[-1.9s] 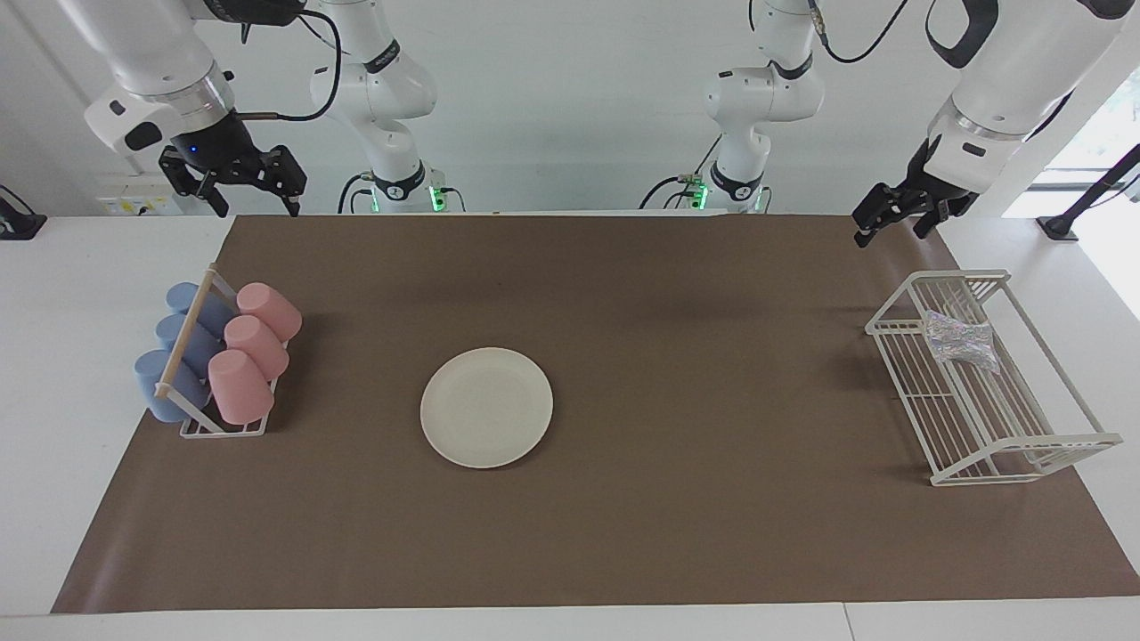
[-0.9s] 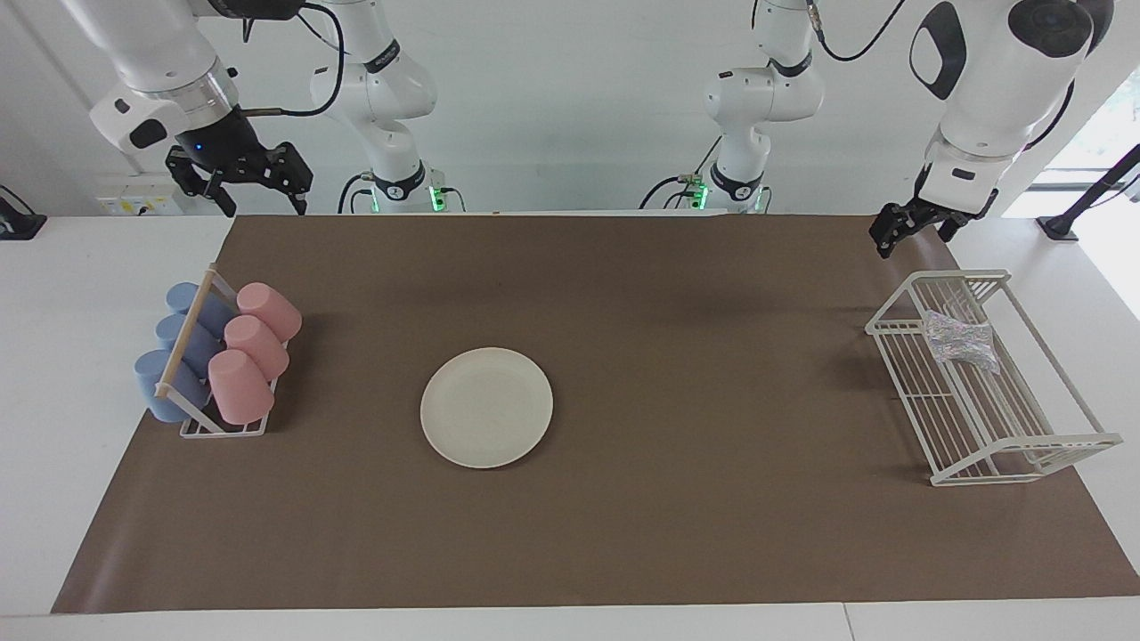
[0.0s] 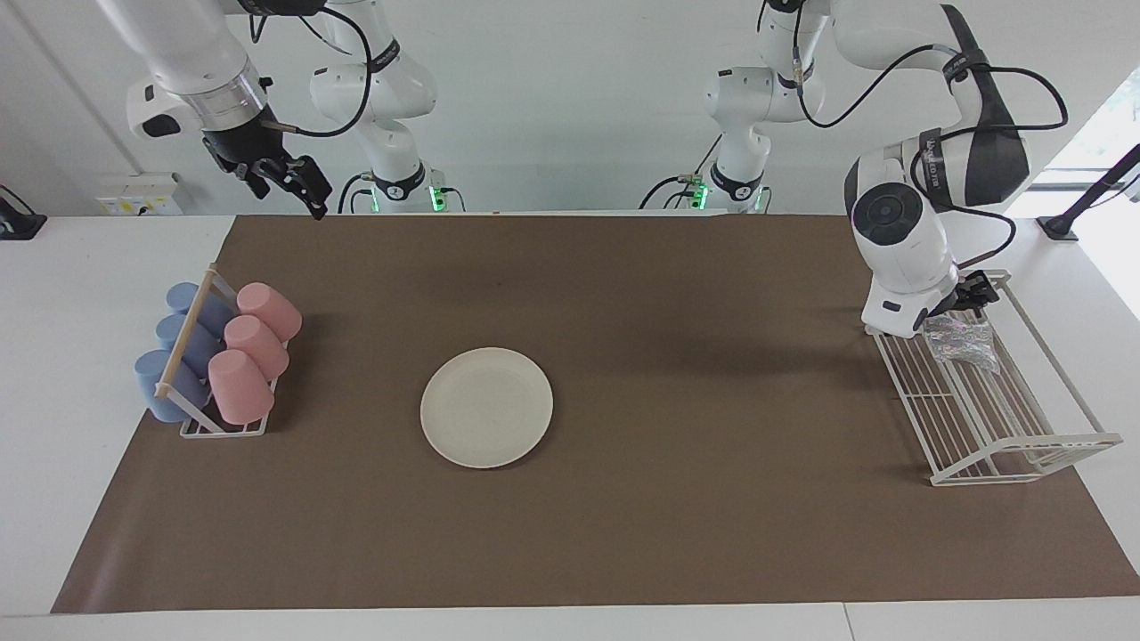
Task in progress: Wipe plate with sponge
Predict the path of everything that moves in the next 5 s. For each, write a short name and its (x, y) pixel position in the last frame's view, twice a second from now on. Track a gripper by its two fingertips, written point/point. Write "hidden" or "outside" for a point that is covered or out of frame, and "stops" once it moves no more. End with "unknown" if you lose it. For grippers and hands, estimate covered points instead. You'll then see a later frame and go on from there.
silver mesh sponge: (960, 340) (960, 340) (969, 342) (961, 332) (905, 302) (820, 271) (760, 255) (656, 227) (612, 218) stops
robot's left gripper: (915, 342)/(976, 321) (926, 349)/(982, 329) (955, 342)/(958, 341) (964, 328)/(966, 327) (897, 286)/(899, 285) (845, 263)/(846, 262) (774, 245)/(774, 245) (683, 215)/(683, 216) (634, 213)/(634, 214) (634, 202)/(633, 203) (636, 203)/(636, 204)
robot's right gripper: (277, 189)/(320, 219) (296, 182)/(325, 222) (315, 184)/(337, 225) (324, 184)/(337, 228) (342, 180)/(353, 225) (414, 176)/(424, 218) (442, 171)/(451, 214) (472, 171)/(481, 214) (543, 175)/(551, 216) (585, 178)/(596, 217) (592, 183)/(605, 220)

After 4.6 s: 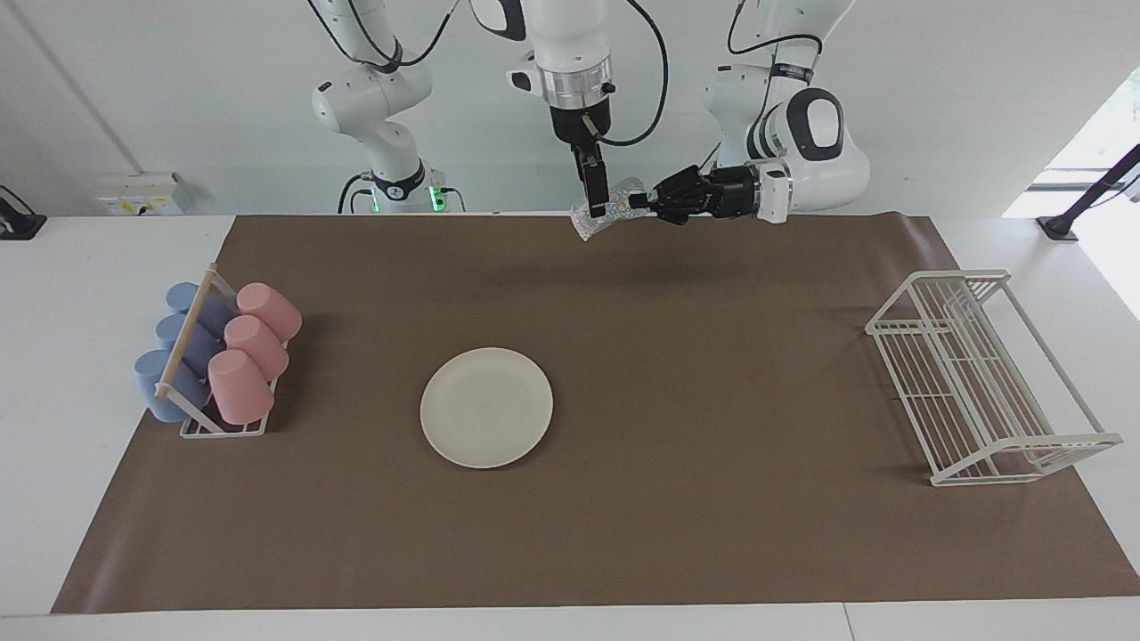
silver mesh sponge: (609, 208) (611, 210) (620, 206) (621, 205) (621, 205) (571, 266) (525, 343) (505, 371) (479, 387) (483, 386) (496, 382)
robot's left gripper: (634, 202)/(634, 203) (637, 203)/(636, 204) (637, 203)/(636, 204) (637, 202)/(636, 203) (640, 198)/(638, 209) (652, 186)/(646, 214) (657, 197)/(656, 223) (680, 220)/(692, 244) (709, 256)/(737, 270) (752, 280)/(790, 285) (767, 289)/(805, 289)
robot's right gripper: (587, 179)/(599, 217) (594, 185)/(607, 221) (606, 195)/(616, 213) (612, 204)/(613, 205) (611, 204)/(612, 205) (559, 264)/(559, 265) (515, 349)/(515, 350) (501, 377)/(502, 378) (457, 401)/(457, 402) (487, 391)/(487, 392) (491, 390)/(491, 391)

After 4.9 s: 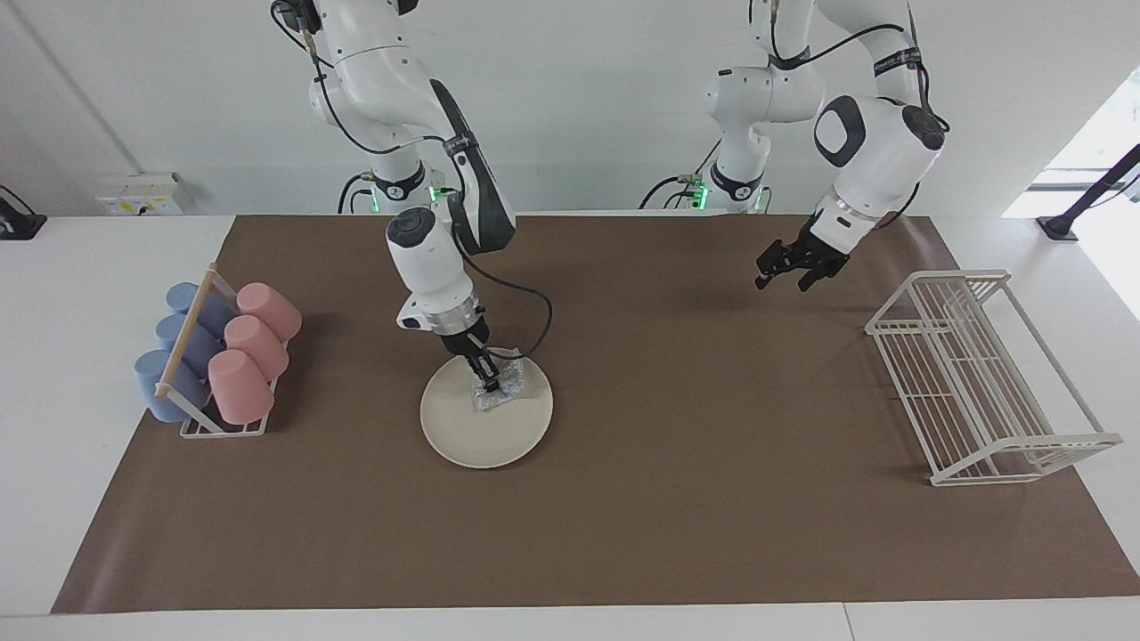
silver mesh sponge: (499, 381) (479, 387) (472, 389) (512, 377) (537, 358) (583, 308) (631, 268) (641, 262) stops
robot's left gripper: (766, 289)/(804, 289) (765, 290)/(804, 290) (765, 290)/(804, 290) (765, 290)/(803, 290) (765, 290)/(803, 290) (744, 288)/(776, 289) (717, 263)/(740, 273) (707, 244)/(720, 268) (665, 249)/(682, 276) (656, 261)/(661, 268) (658, 262)/(658, 263)
robot's right gripper: (492, 390)/(492, 390) (464, 400)/(465, 400) (468, 399)/(469, 400) (503, 387)/(504, 387) (521, 370)/(522, 371) (582, 306)/(582, 307) (620, 273)/(620, 274) stops

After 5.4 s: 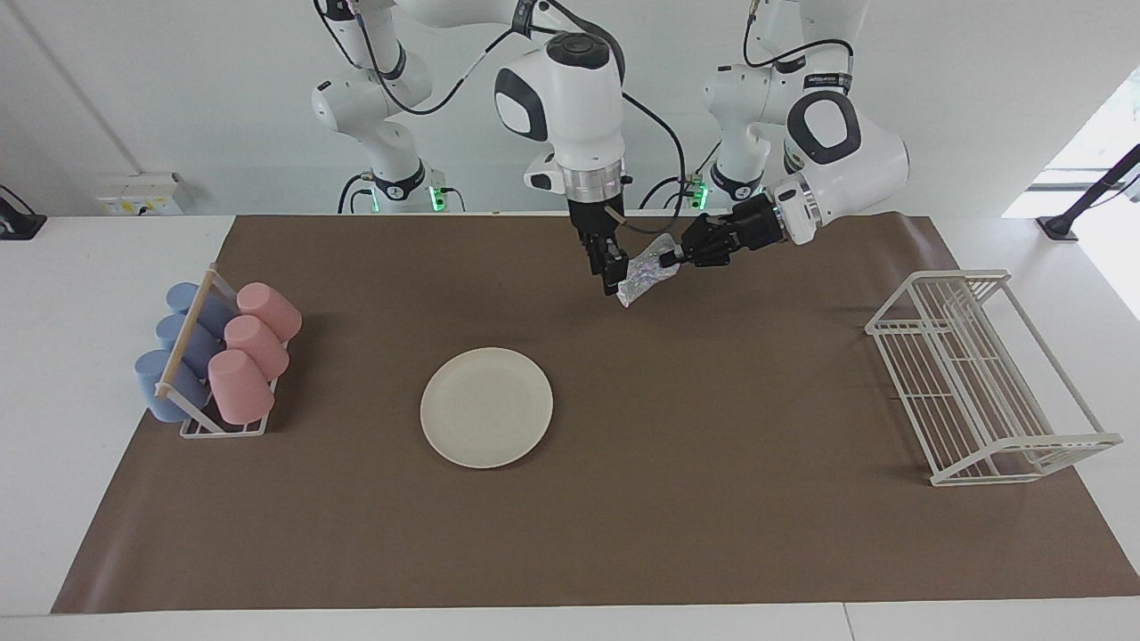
silver mesh sponge: (647, 271) (674, 284) (706, 297) (748, 298) (823, 277) (894, 263) (930, 285) (961, 311) (970, 342) stops
robot's left gripper: (664, 263)/(665, 264) (687, 277)/(688, 277) (716, 291)/(718, 292) (763, 288)/(765, 288) (821, 267)/(824, 266) (876, 256)/(878, 254) (932, 285)/(934, 284) (949, 333)/(951, 332) (953, 341)/(955, 340) (933, 354)/(969, 329) (919, 359)/(968, 324)
robot's right gripper: (597, 277)/(609, 295) (424, 247)/(465, 276) (293, 218)/(351, 232) (250, 213)/(315, 216) (239, 224)/(306, 225) (237, 224)/(303, 224) stops

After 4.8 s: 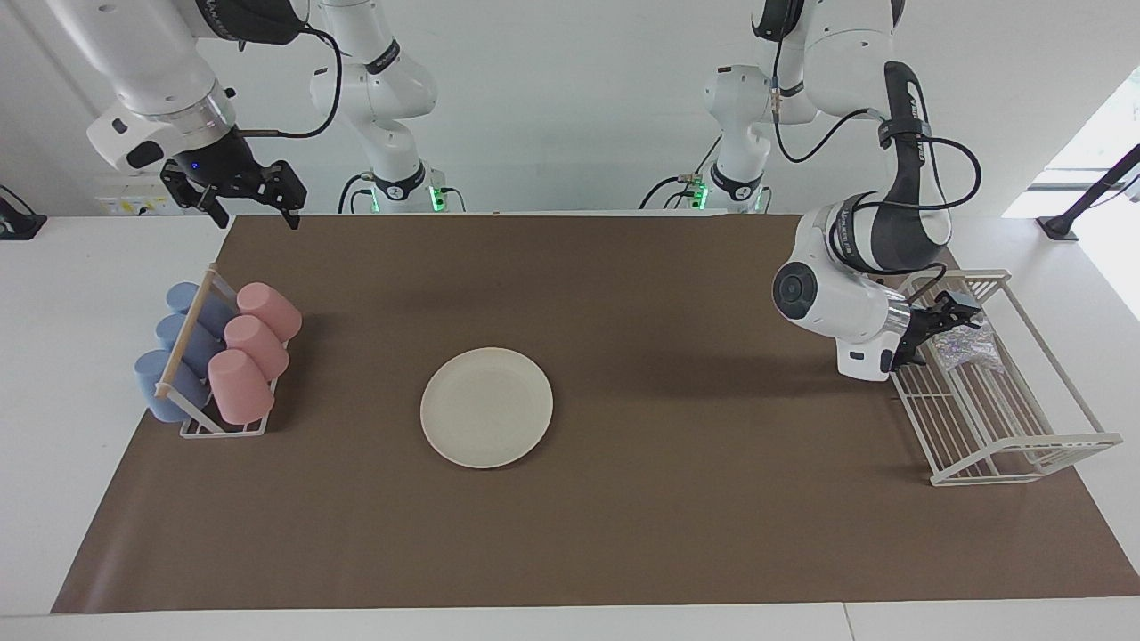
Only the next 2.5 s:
robot's left gripper: (925, 358)/(973, 323) (916, 358)/(965, 321) (904, 341)/(950, 302) (904, 279)/(950, 249) (861, 237)/(912, 226) (850, 247)/(903, 238)

